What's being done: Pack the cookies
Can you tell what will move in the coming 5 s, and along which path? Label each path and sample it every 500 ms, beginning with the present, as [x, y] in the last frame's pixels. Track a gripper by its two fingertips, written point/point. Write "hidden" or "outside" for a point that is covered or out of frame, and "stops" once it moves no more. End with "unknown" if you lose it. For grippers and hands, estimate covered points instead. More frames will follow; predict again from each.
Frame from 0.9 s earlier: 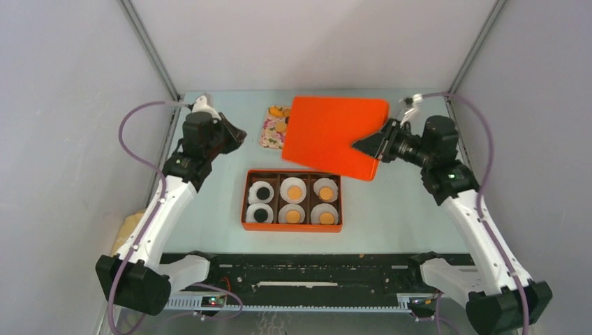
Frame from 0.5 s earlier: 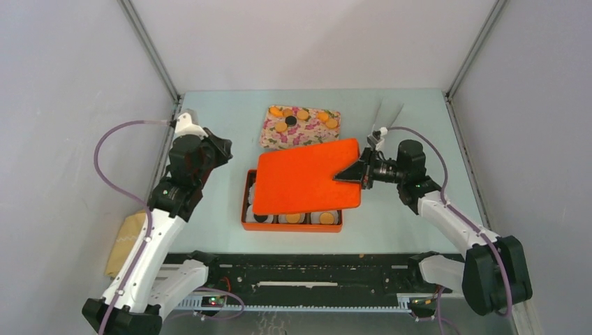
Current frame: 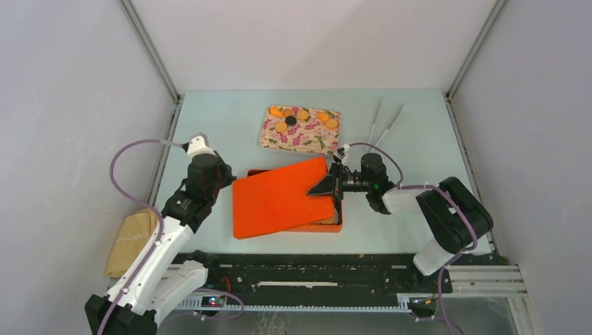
orange tin lid: [282, 197] [288, 192] [293, 191] [295, 193] [295, 194] [295, 195] [296, 195] [305, 195] [308, 195] stops
orange cookie tin with compartments: [292, 200] [292, 200] [294, 199] [295, 199] [295, 199] [295, 199] [296, 199] [305, 198] [308, 198] stops
robot's left gripper: [229, 167]/[229, 167] [231, 170]/[231, 170] [251, 188]/[251, 188] [263, 183]/[263, 183] [276, 179]/[276, 179] [258, 177]/[258, 177] [240, 201]/[240, 201] [251, 200]/[251, 200] [256, 199]/[256, 199] stops
robot's right gripper: [307, 192]/[308, 194] [315, 188]/[316, 189] [320, 190]/[320, 191] [322, 188]/[328, 197] [343, 182]/[355, 190] [358, 201]/[358, 201] [348, 202]/[348, 202] [357, 196]/[357, 196] [349, 184]/[349, 184] [348, 196]/[348, 196] [349, 182]/[349, 182]

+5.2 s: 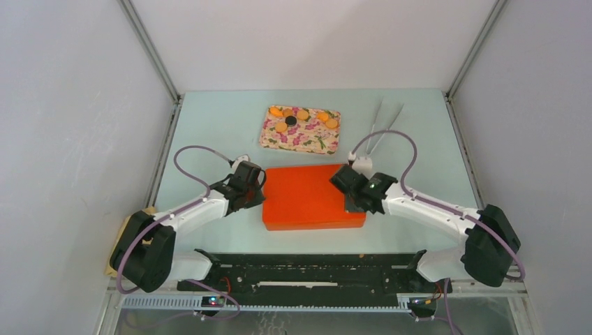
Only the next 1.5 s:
robot's left gripper: [261, 199]/[261, 199] [262, 198]/[262, 198] [249, 183]/[249, 183] [252, 177]/[252, 177]
robot's right gripper: [353, 206]/[353, 206] [350, 206]/[350, 206] [353, 187]/[353, 187] [358, 187]/[358, 187]

